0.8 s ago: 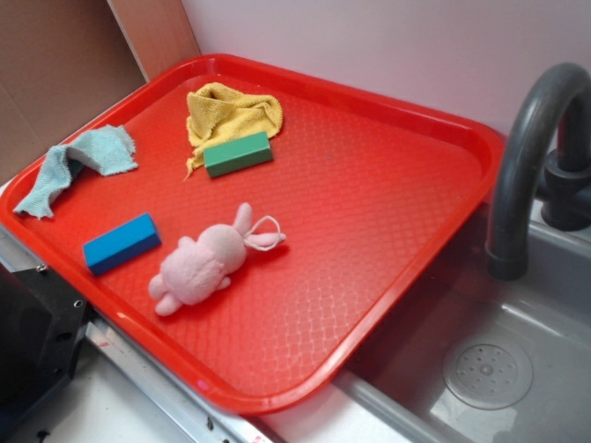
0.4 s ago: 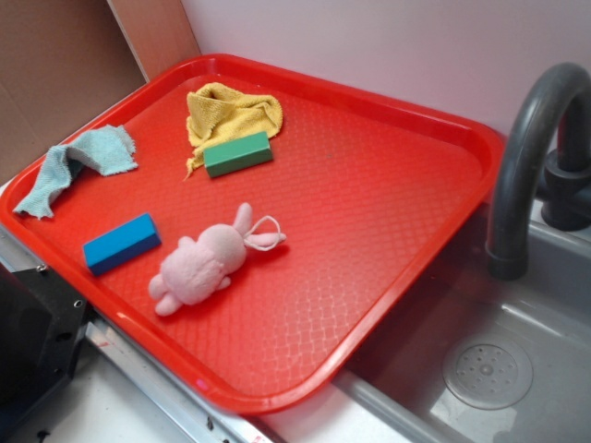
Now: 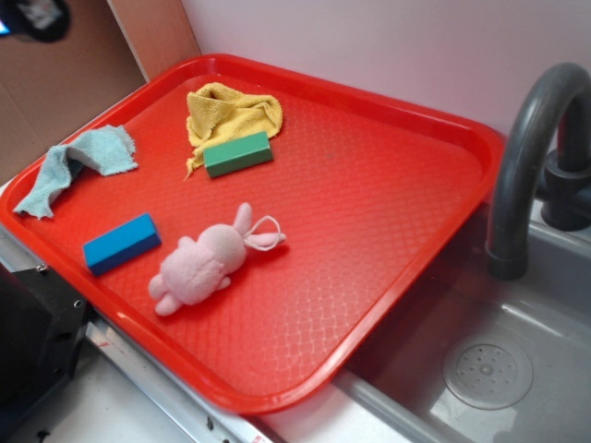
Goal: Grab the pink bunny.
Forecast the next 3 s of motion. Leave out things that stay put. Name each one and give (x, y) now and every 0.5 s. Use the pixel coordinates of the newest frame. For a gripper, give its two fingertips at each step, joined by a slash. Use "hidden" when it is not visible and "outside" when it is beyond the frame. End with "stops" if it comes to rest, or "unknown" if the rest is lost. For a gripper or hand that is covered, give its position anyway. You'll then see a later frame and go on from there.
pink plush bunny: (211, 259) (211, 259) (211, 259) (211, 260) (212, 266) (195, 208) (165, 107)
robot's right gripper: (17, 33)/(59, 36) (119, 102)/(170, 117) (161, 195)/(211, 223) (188, 248)/(235, 279) (212, 276)/(254, 308) (199, 271)/(231, 298) (184, 128)/(219, 142)

